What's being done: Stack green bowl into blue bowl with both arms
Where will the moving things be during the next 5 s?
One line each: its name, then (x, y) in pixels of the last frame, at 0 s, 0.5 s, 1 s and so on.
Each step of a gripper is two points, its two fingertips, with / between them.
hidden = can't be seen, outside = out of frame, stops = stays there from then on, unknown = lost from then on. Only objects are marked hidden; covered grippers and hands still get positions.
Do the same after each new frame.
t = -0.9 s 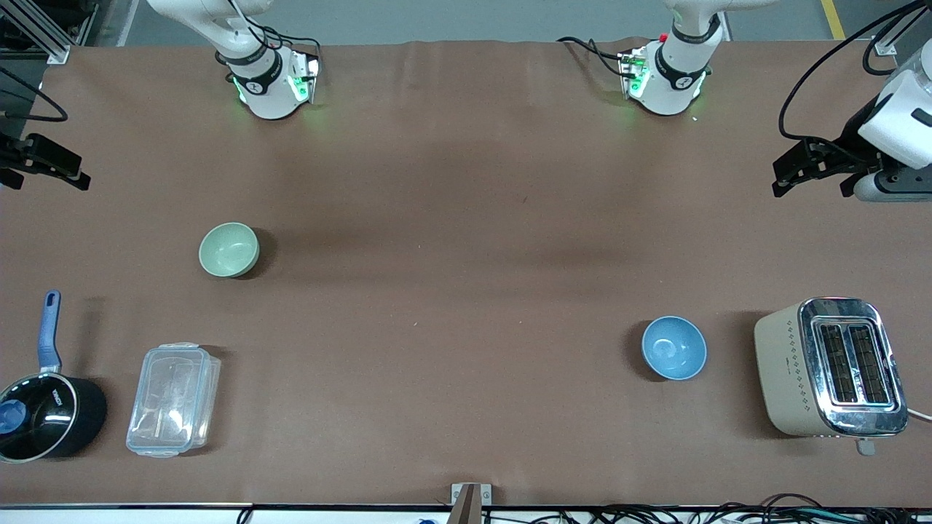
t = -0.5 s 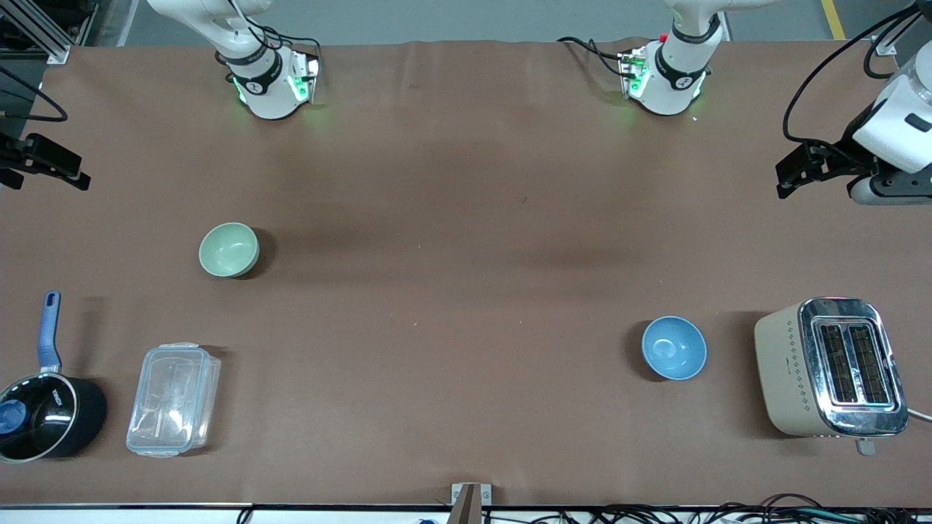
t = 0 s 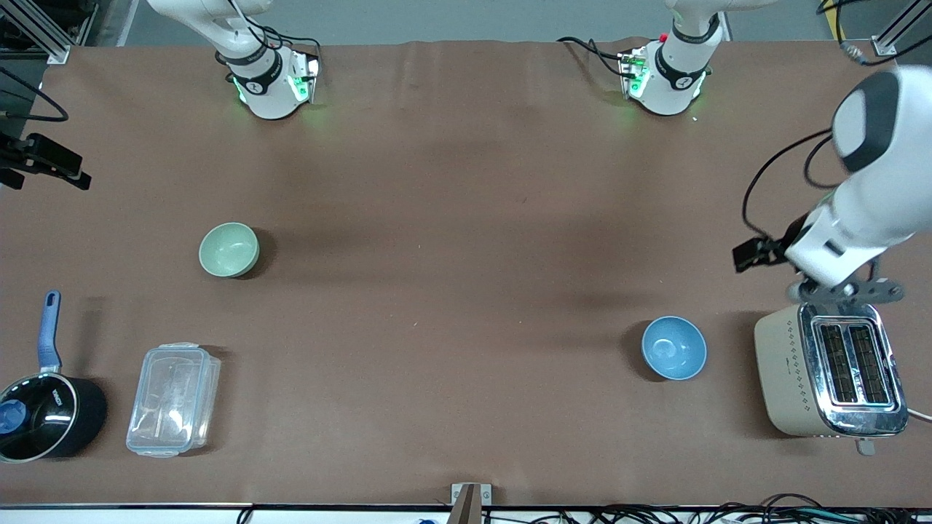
green bowl: (229, 250) (229, 250) (229, 250) (229, 250) (232, 247) (228, 238) (221, 229) (263, 234) (338, 249) (403, 255) (459, 259)
blue bowl: (674, 348) (674, 348) (674, 348) (674, 348) (655, 351) (585, 333) (495, 291) (461, 270) stops
robot's left gripper: (740, 266)/(795, 266) (694, 328)/(737, 323) (676, 351)/(708, 344) (687, 353)/(714, 347) (690, 351)/(692, 351) (611, 327)/(613, 326) (503, 273)/(505, 272) (478, 253)/(480, 252) (480, 288)/(504, 271) (623, 321)/(665, 298) (722, 279)/(776, 267)
robot's right gripper: (25, 183)/(87, 184) (78, 223)/(128, 221) (157, 245)/(197, 243) (191, 250)/(225, 248) (206, 251)/(218, 251) (205, 244)/(208, 244) (175, 230)/(179, 230) (234, 242)/(238, 242) (304, 250)/(308, 250) (398, 255)/(402, 256) (431, 254)/(434, 255)

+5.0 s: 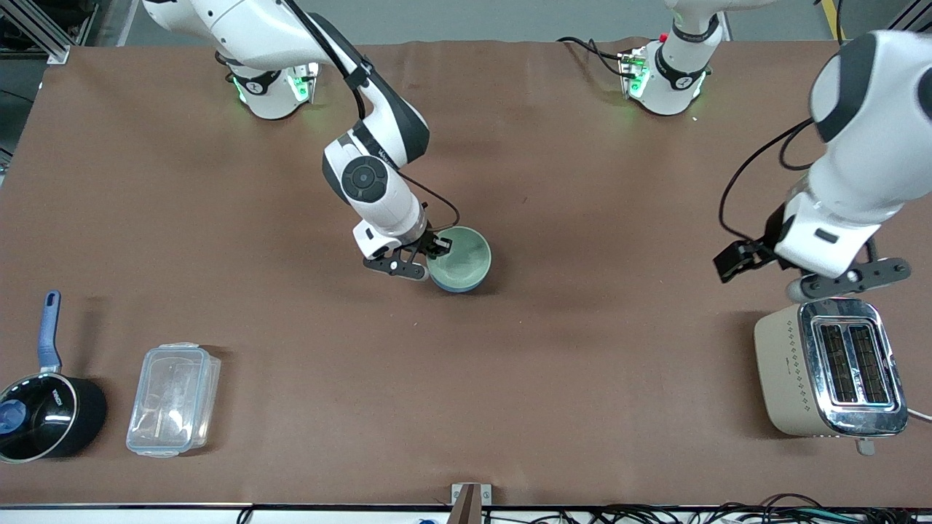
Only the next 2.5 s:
robot's left gripper: (723, 279)/(777, 266) (784, 227)/(845, 225) (789, 200)/(854, 201) (779, 186)/(842, 187) (773, 187)/(835, 189) (771, 188)/(832, 190)
robot's right gripper: (431, 254)/(434, 255) (430, 256)/(433, 257) (427, 259)/(437, 261) (396, 257)/(433, 266) (238, 247)/(287, 259) (58, 200)/(120, 209)

